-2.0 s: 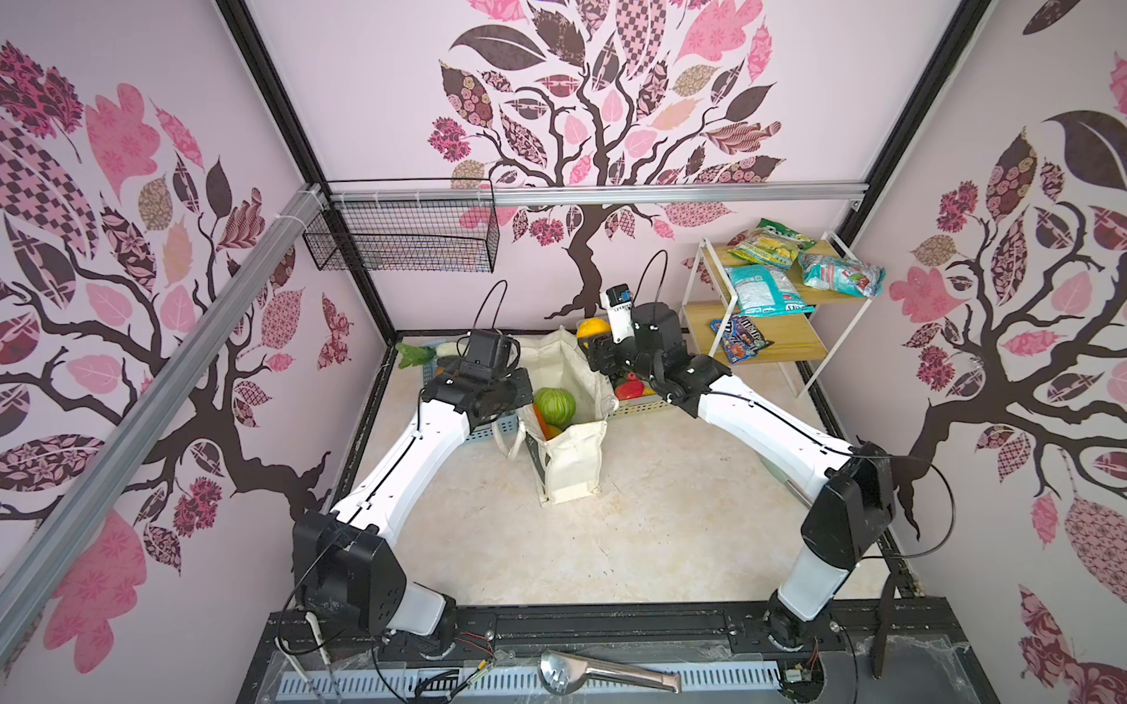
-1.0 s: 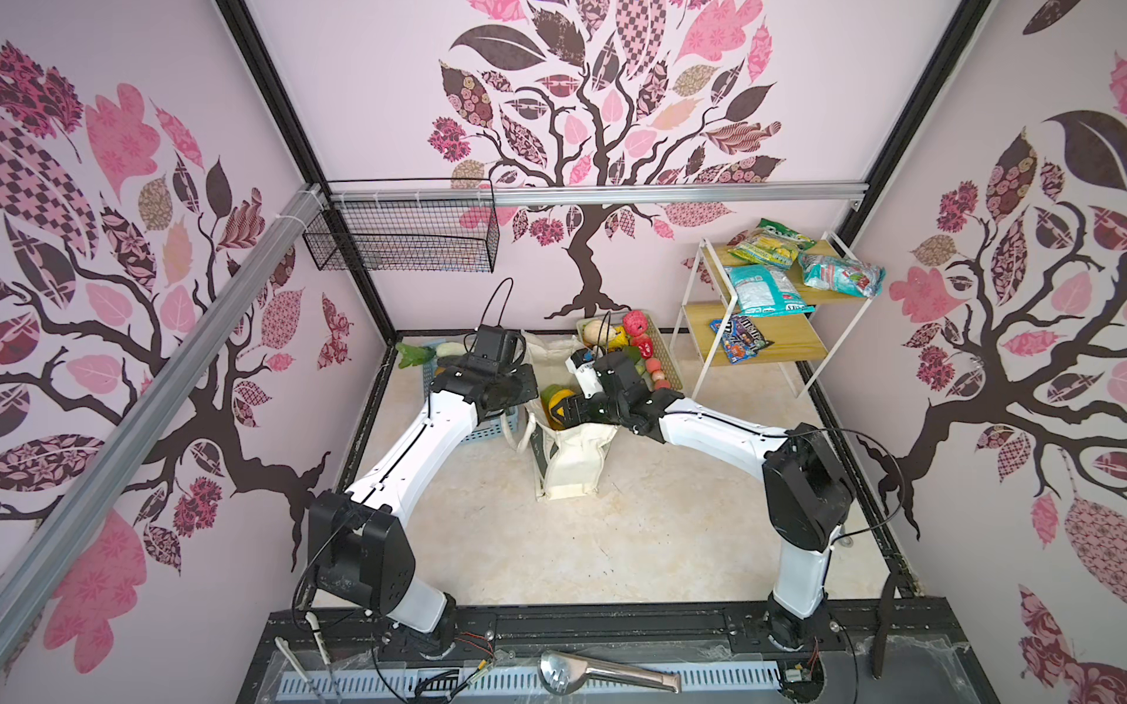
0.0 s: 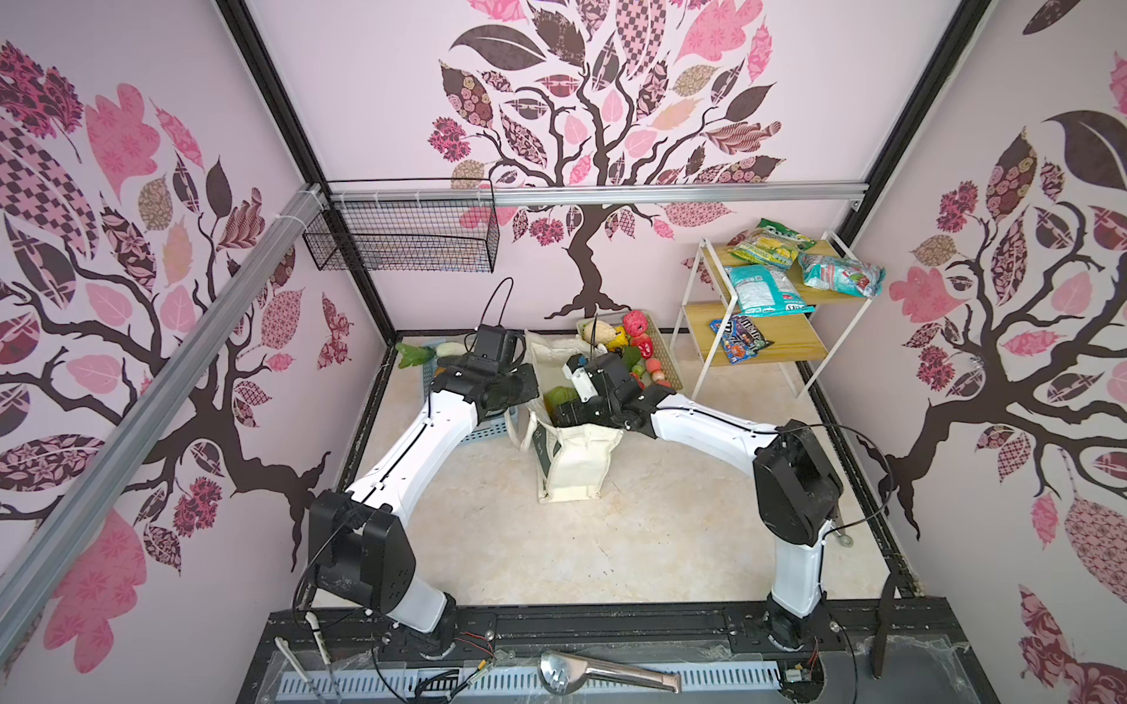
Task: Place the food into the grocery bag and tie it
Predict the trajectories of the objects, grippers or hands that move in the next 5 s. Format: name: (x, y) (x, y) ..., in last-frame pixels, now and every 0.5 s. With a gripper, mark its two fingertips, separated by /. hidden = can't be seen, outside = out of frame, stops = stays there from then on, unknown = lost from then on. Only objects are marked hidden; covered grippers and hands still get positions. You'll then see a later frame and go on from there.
dark green avocado: (630, 357) hidden hidden (630, 357) (630, 357) (630, 357) (635, 366) (643, 382) (641, 387) stops
bunch of dark grapes: hidden hidden hidden (615, 366) (613, 365) (613, 364) (617, 372) (624, 385) stops
light green plastic basket: (632, 368) (632, 368) (632, 368) (632, 368) (632, 368) (632, 369) (636, 377) (642, 389) stops
pink dragon fruit: (636, 327) (636, 327) (636, 327) (636, 327) (636, 327) (636, 327) (642, 333) (654, 344) (657, 346) (657, 348) hidden
red apple: hidden hidden (630, 389) (630, 389) (630, 389) (630, 389) (631, 397) (632, 410) (626, 413) stops
pale beige pear: (597, 331) hidden (599, 331) (599, 331) (599, 331) (599, 331) (605, 337) (615, 347) stops
robot's right gripper: (552, 419)/(581, 408) (560, 385)/(592, 373) (599, 361)/(633, 353) (653, 375)/(688, 373) (657, 382)/(681, 380) (653, 377)/(668, 374) (650, 390)/(664, 385) (654, 416)/(668, 411) (643, 419)/(663, 410) (634, 420)/(654, 411) (631, 423)/(651, 414)

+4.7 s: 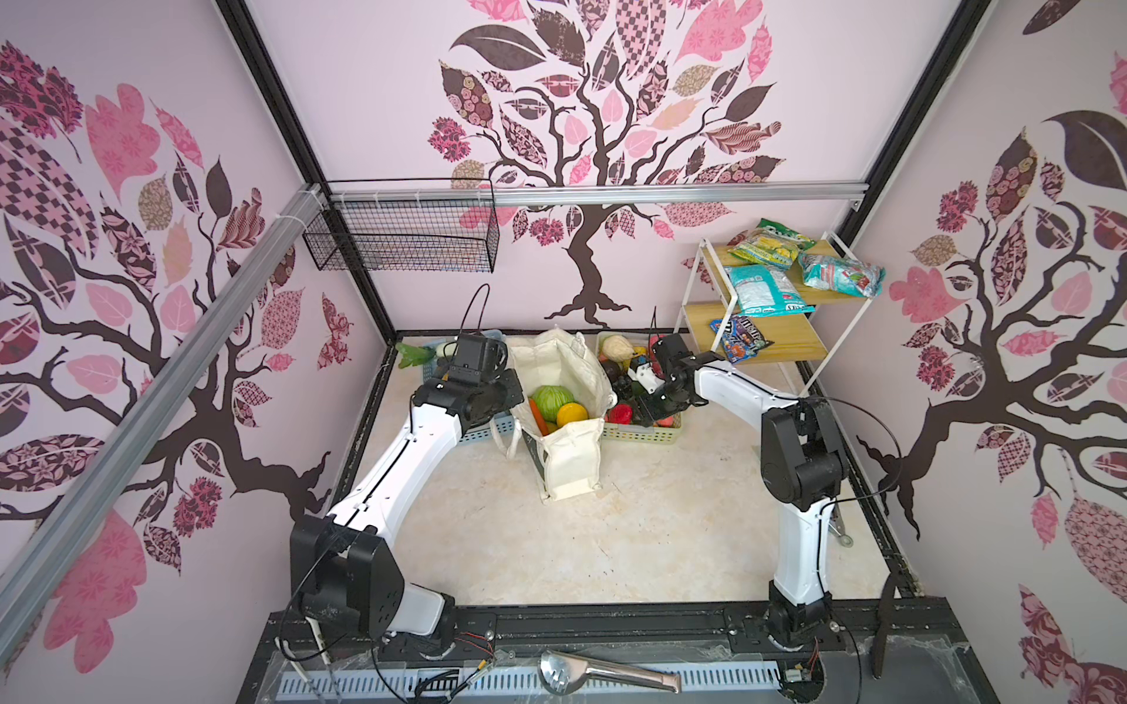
dark green avocado: (637, 391) (636, 392) (638, 386) (623, 376) (597, 369) (571, 362) (558, 376) (555, 405) (557, 419) stops
robot's left gripper: (512, 392)/(513, 391) (513, 391)/(514, 391) (514, 391)/(515, 390) (525, 388)/(526, 387) (538, 389)/(538, 389) (540, 389)/(540, 388) (540, 389)/(540, 388) (540, 389)/(541, 389) (539, 389)/(540, 389) (528, 385)/(529, 384) (524, 386)/(525, 386)
robot's right gripper: (632, 422)/(652, 412) (633, 426)/(649, 418) (636, 418)/(650, 411) (639, 387)/(655, 381) (619, 355)/(637, 348) (559, 373)/(577, 364) (556, 403)/(572, 394) (551, 423)/(568, 414) (545, 425)/(571, 411) (552, 400)/(583, 386) (622, 349)/(655, 345)

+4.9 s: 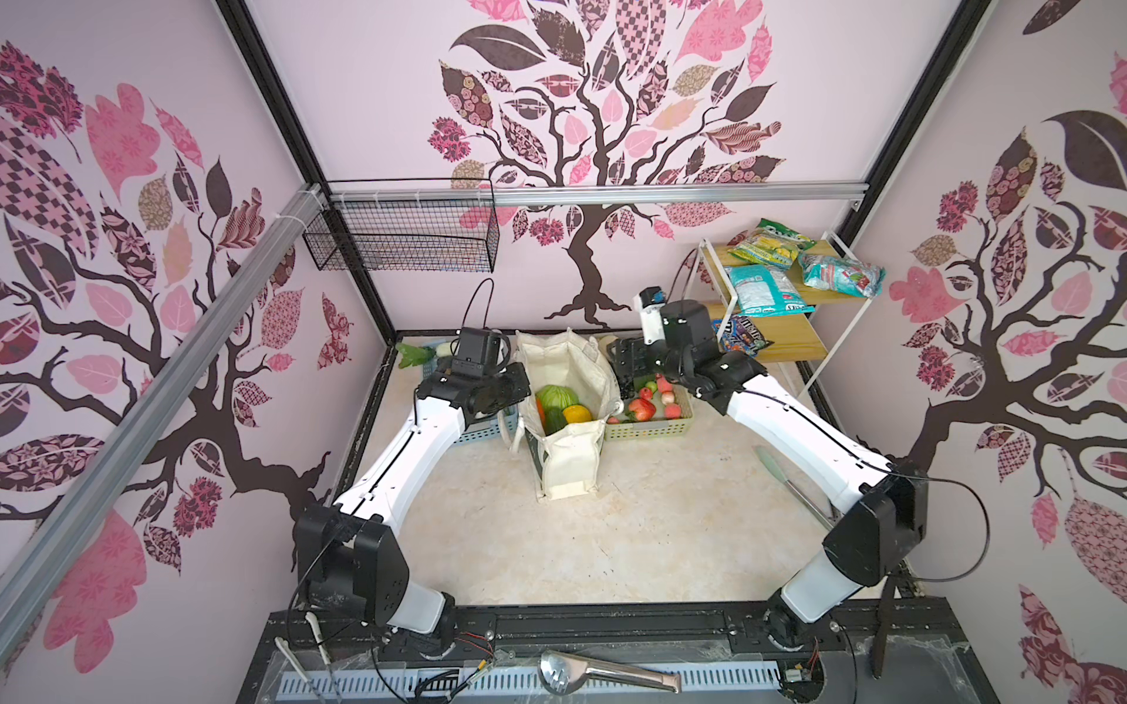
robot's right gripper: (606, 349)/(639, 343) (633, 374)/(660, 372) (621, 380)/(642, 378) (613, 381)/(635, 380) (609, 391)/(635, 389) (616, 392)/(630, 392) (627, 385)/(643, 385) (615, 365)/(637, 365) (620, 379)/(634, 379) (626, 378)/(634, 379) (628, 365)/(642, 366)

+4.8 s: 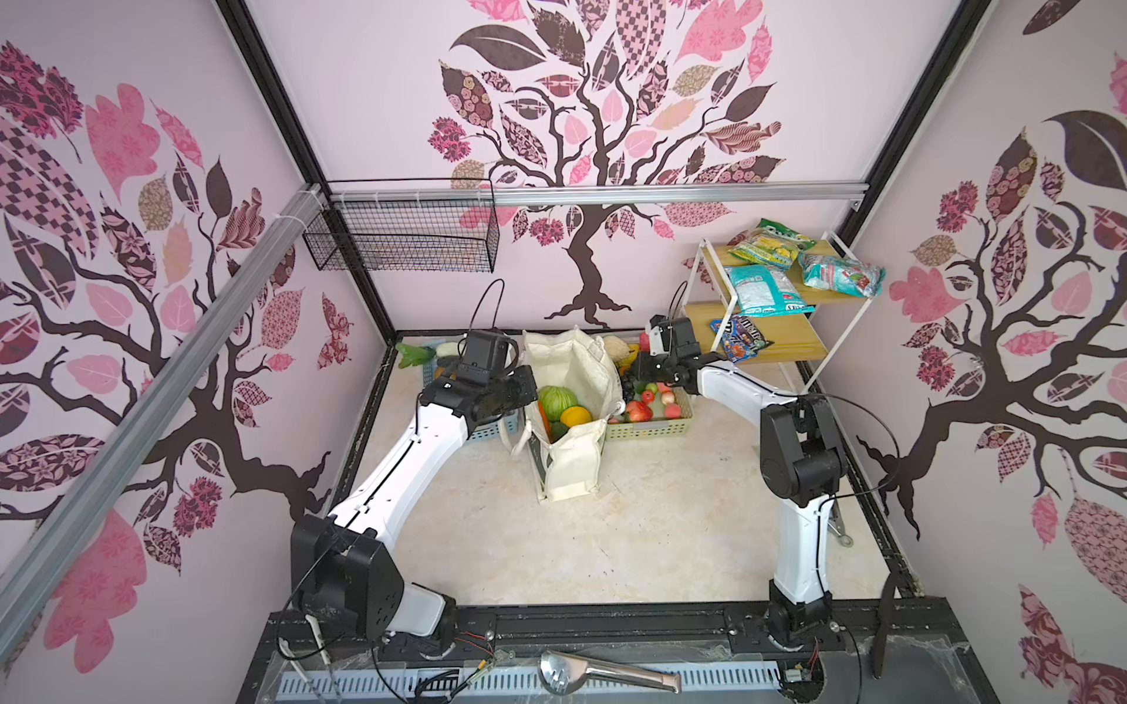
bunch of dark grapes: (630, 382) (629, 380) (629, 383) (629, 384) (629, 382) (628, 381) (628, 382) (632, 379) (636, 377) (635, 366) (630, 347)
robot's right gripper: (631, 366)/(639, 366) (621, 364)/(640, 366) (619, 382)/(637, 385) (624, 380)/(630, 381) (626, 372)/(634, 374) (621, 362)/(638, 365) (616, 378)/(637, 381) (622, 380)/(631, 381) (634, 369)/(641, 370) (637, 344)/(644, 346) (628, 338)/(637, 338)

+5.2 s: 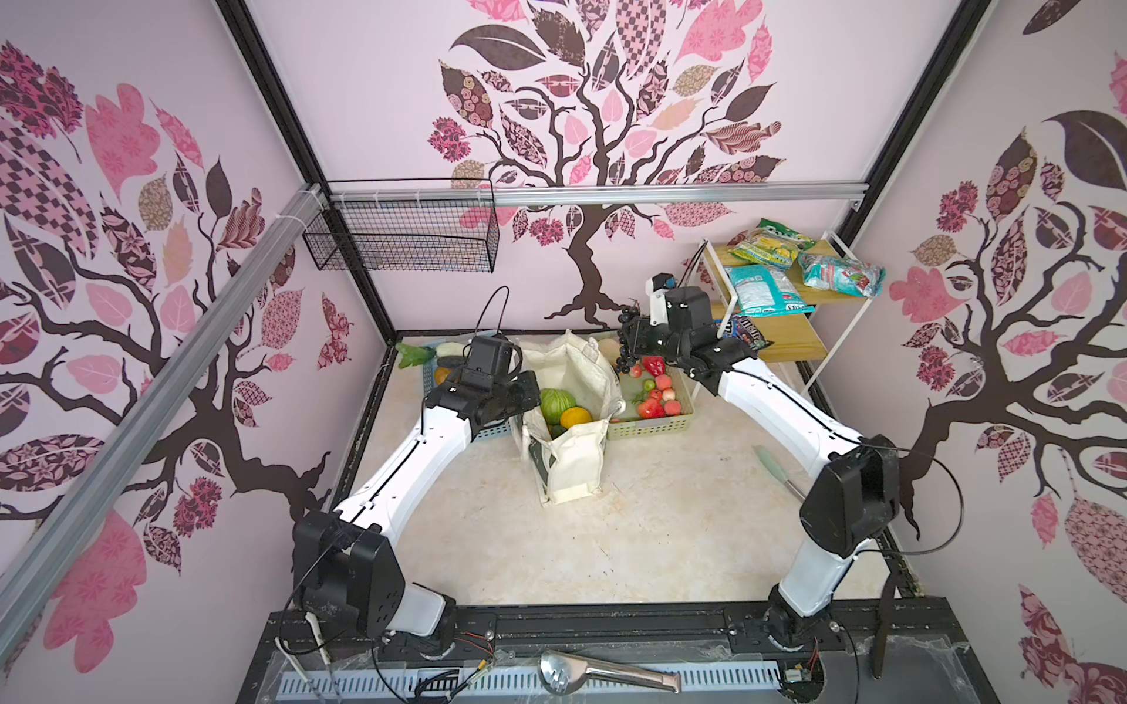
bunch of dark grapes: (629, 340) (602, 327) (564, 367) (558, 400) (555, 414) (552, 423) stops
robot's right gripper: (622, 327)/(631, 327) (594, 311)/(605, 310) (557, 361)/(567, 357) (549, 393)/(559, 389) (546, 414)/(558, 409) (540, 419)/(560, 410) (544, 407)/(570, 395) (553, 384)/(580, 372) (602, 367)/(631, 359) (634, 367)/(666, 364) (637, 371)/(666, 371)

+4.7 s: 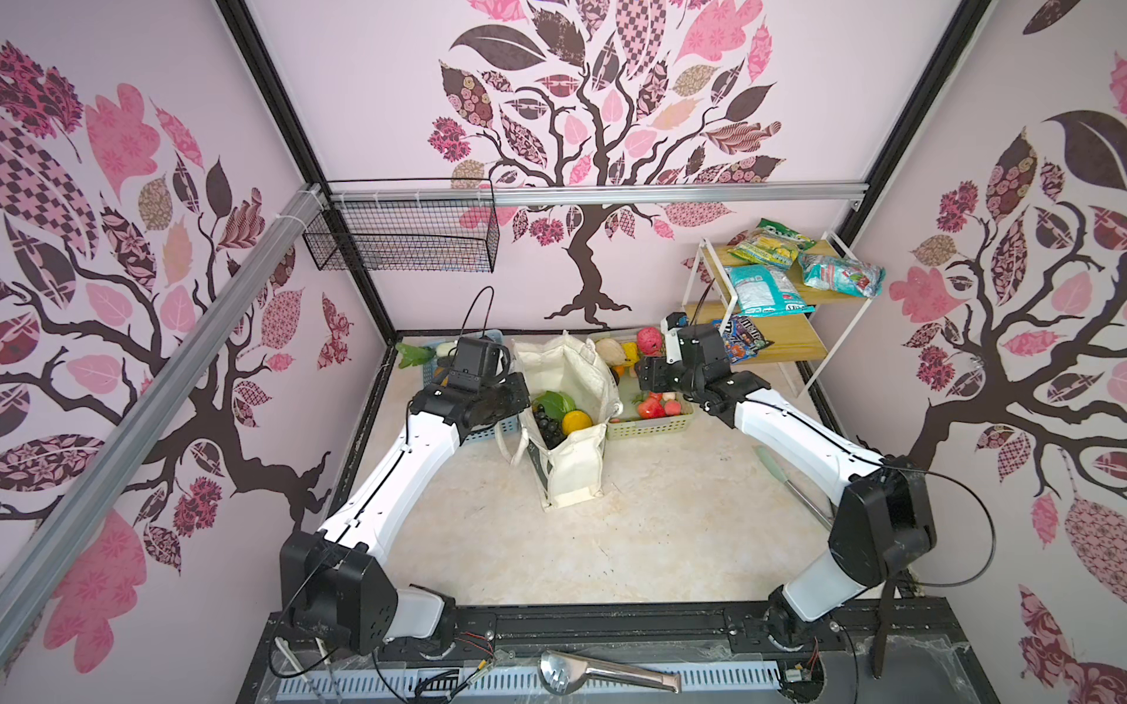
robot's right gripper: (636, 366)/(667, 364) (632, 374)/(661, 374) (616, 368)/(642, 370) (607, 372)/(631, 377) (605, 371)/(626, 382) (599, 371)/(616, 384) (599, 375)/(612, 386) (598, 368)/(612, 381) (598, 370)/(610, 381) (604, 377)/(616, 387) (612, 371)/(625, 382)

